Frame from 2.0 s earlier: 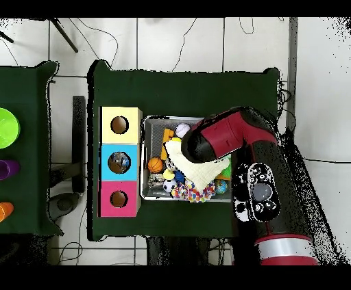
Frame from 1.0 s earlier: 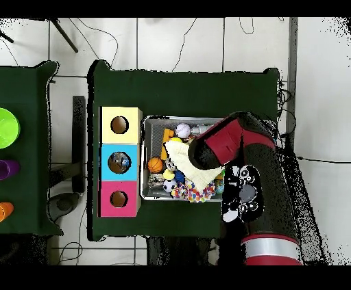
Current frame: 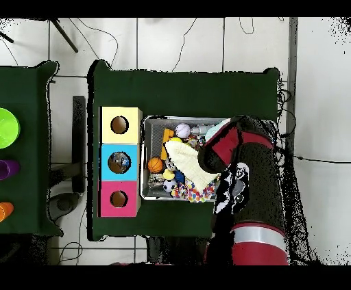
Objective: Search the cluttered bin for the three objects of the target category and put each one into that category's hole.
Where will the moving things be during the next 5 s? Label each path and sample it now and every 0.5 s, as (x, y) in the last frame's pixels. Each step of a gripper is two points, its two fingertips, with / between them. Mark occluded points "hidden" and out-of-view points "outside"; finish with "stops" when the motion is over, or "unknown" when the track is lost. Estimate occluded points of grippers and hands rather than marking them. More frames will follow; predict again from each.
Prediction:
gripper: (252, 127)/(262, 122) (252, 128)/(260, 122) (251, 127)/(259, 121) (253, 127)/(260, 121) (256, 128)/(264, 124) (261, 130)/(270, 126) (261, 133)/(269, 129) (258, 132)/(266, 128) (257, 130)/(265, 126) (256, 130)/(264, 126) (252, 129)/(260, 125)

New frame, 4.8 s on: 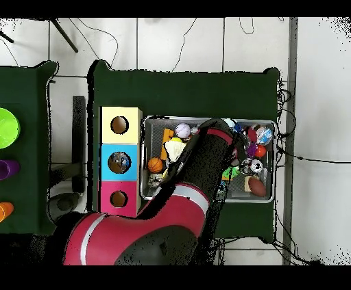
gripper: (253, 129)/(261, 125) (248, 127)/(256, 123) (253, 131)/(260, 126) (256, 133)/(263, 129) (256, 131)/(264, 127) (256, 131)/(264, 128) (256, 131)/(264, 128) (257, 131)/(265, 129) stops

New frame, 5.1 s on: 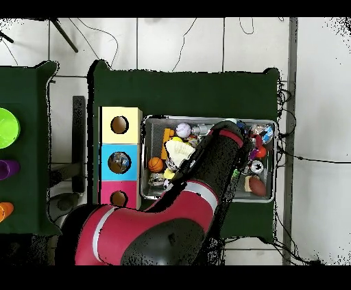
gripper: (257, 131)/(266, 131) (257, 131)/(266, 131) (257, 131)/(266, 131) (257, 131)/(266, 130) (257, 131)/(267, 130) (263, 124)/(272, 123) (262, 124)/(272, 122) (262, 124)/(271, 121) (262, 124)/(271, 121) (268, 123)/(268, 123) (267, 123)/(267, 123)

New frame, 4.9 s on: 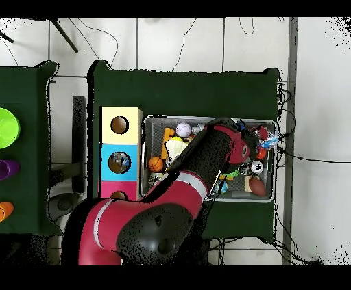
gripper: (267, 123)/(267, 123) (267, 123)/(267, 123) (265, 122)/(265, 122) (266, 118)/(266, 118) (267, 116)/(267, 116) (266, 118)/(266, 118) (263, 119)/(263, 119) (259, 119)/(269, 119) (260, 120)/(270, 120) (261, 129)/(270, 130) (259, 136)/(268, 136)

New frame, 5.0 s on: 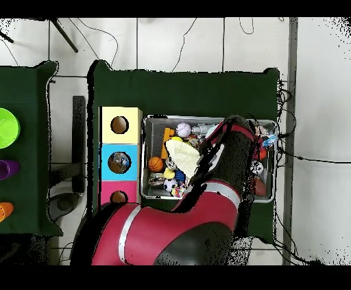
crumpled blue and silver wrapper: (266, 137) (265, 136) (262, 133) (262, 132) (263, 131) (263, 131) (261, 132) (255, 132) (246, 129) (248, 127) (252, 127)
gripper: (259, 136)/(268, 136) (258, 135)/(268, 136) (255, 134)/(265, 135) (255, 134)/(265, 135) (258, 135)/(263, 135) (259, 135)/(261, 135) (257, 134)/(259, 135) (249, 134)/(251, 134) (244, 132)/(245, 132) (246, 130)/(247, 130) (249, 130)/(250, 130)

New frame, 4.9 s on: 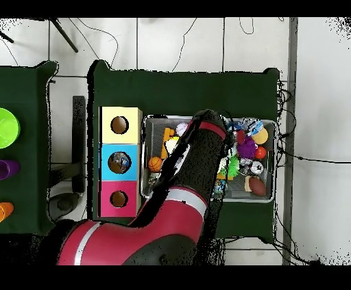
crumpled blue and silver wrapper: (251, 127) (257, 128) (260, 130) (261, 132) (261, 133) (261, 133) (261, 138) (260, 144) (256, 149) (249, 150) (240, 148)
gripper: (248, 130)/(249, 130) (253, 131)/(254, 131) (257, 132)/(258, 132) (258, 135)/(259, 135) (258, 137)/(259, 138) (258, 136)/(258, 136) (258, 140)/(259, 140) (257, 148)/(257, 148) (254, 153)/(254, 153) (247, 154)/(247, 154) (238, 151)/(238, 151)

